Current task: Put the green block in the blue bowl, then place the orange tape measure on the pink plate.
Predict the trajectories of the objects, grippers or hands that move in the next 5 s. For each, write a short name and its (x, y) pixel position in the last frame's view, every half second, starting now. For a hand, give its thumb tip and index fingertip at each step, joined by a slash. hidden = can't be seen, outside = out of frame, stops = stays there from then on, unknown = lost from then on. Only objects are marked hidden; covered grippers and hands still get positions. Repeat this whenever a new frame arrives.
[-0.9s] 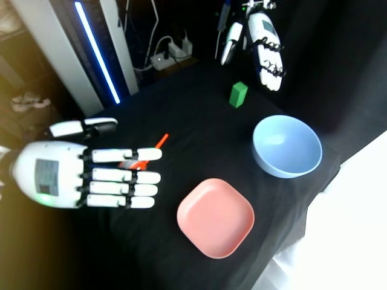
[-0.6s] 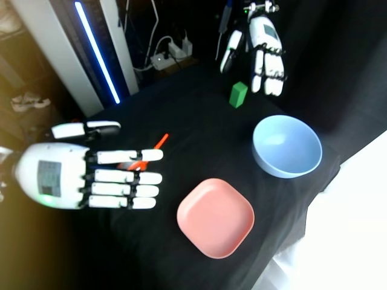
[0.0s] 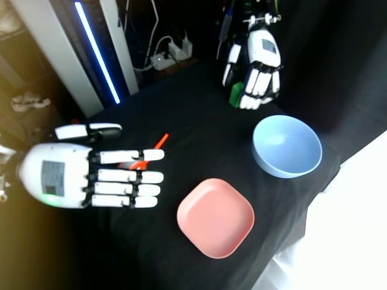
green block: (238, 95) (239, 94) (252, 89) (287, 123) (279, 150) (281, 154) stops
orange tape measure: (136, 163) (136, 163) (136, 163) (136, 163) (136, 163) (136, 163) (136, 163) (132, 164) (125, 166) (106, 158) (177, 177)
left robot hand: (121, 129)/(164, 155) (122, 131)/(164, 158) (123, 129)/(165, 157) (124, 134)/(166, 159) (123, 137)/(165, 163) (121, 123)/(165, 144) (118, 132)/(162, 148) (118, 145)/(155, 152) (120, 156)/(145, 155) (112, 141)/(148, 140) (186, 154)/(212, 160)
right robot hand: (225, 86)/(242, 108) (232, 85)/(236, 100) (243, 79)/(248, 89) (279, 115)/(293, 131) (271, 135)/(294, 154) (243, 100)/(270, 120) (222, 83)/(250, 106) (208, 74)/(239, 98) stops

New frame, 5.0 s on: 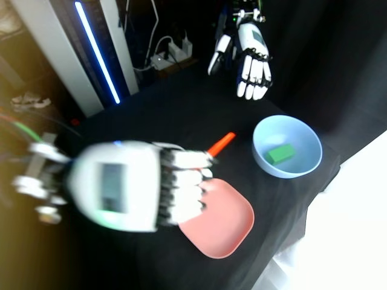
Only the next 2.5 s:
orange tape measure: (177, 177) (197, 198) (218, 219) (226, 228) stops
left robot hand: (186, 154)/(212, 160) (196, 154)/(239, 168) (205, 153)/(266, 176) (171, 120)/(242, 140) (90, 84)/(110, 87) (87, 90)/(80, 111)
right robot hand: (210, 74)/(239, 96) (208, 75)/(237, 98) (207, 76)/(234, 100) (208, 72)/(239, 90) (213, 53)/(262, 56) (210, 41)/(262, 49)

